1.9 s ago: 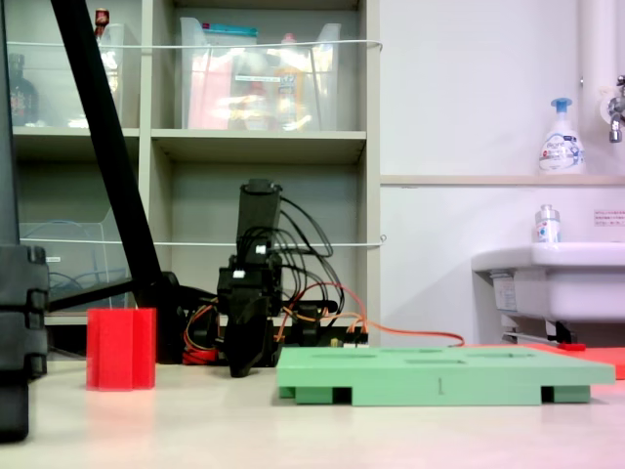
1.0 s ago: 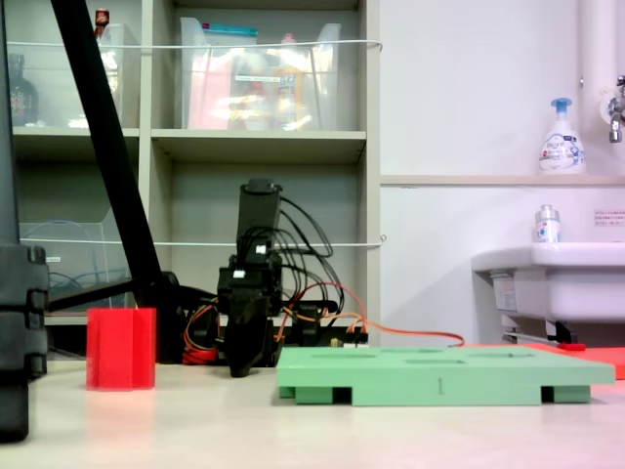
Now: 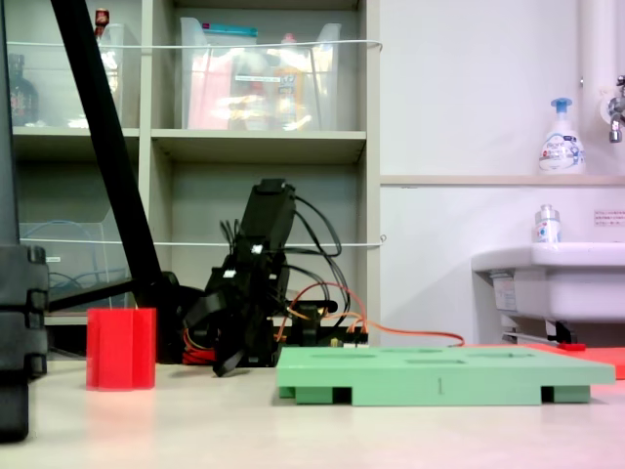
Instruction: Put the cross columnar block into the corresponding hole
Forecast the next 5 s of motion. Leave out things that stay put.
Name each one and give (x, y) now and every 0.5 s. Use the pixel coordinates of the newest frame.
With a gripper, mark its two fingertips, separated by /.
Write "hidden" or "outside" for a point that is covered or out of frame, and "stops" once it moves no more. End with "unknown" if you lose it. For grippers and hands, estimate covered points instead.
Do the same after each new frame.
red cross-shaped block: (121, 349) (121, 349) (121, 349) (121, 349) (121, 349) (122, 349) (127, 346) (163, 328) (287, 263) (390, 251) (458, 270)
black robot gripper: (186, 325)/(219, 374) (173, 273)/(228, 285) (128, 270)/(211, 292) (84, 267)/(193, 300) (56, 303)/(180, 341) (67, 324)/(168, 357) (85, 326)/(168, 346) (129, 309)/(203, 323) (254, 253)/(326, 249) (353, 245)/(423, 230) (416, 268)/(487, 245)

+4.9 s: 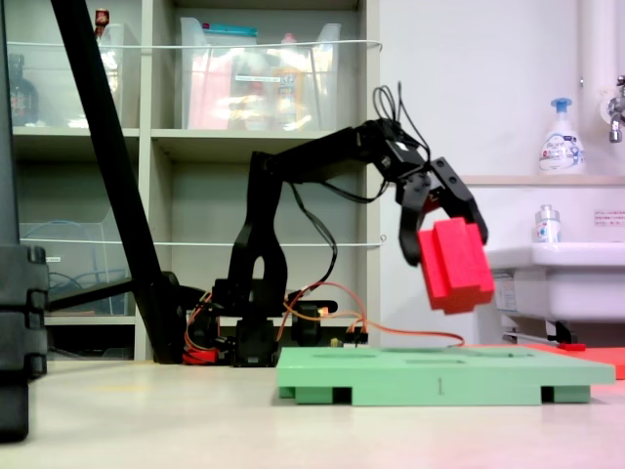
red cross-shaped block: (455, 266) (470, 285) (486, 303) (498, 320) (500, 329) (502, 344) (502, 349) stops
black robot gripper: (413, 264)/(484, 241) (428, 283)/(500, 262) (442, 303)/(515, 282) (455, 320)/(528, 299) (457, 327)/(531, 307) (462, 334)/(538, 313) (424, 279)/(530, 280) (296, 147)/(350, 150) (205, 176)/(216, 189) (214, 334)/(225, 347) (226, 375)/(234, 375)

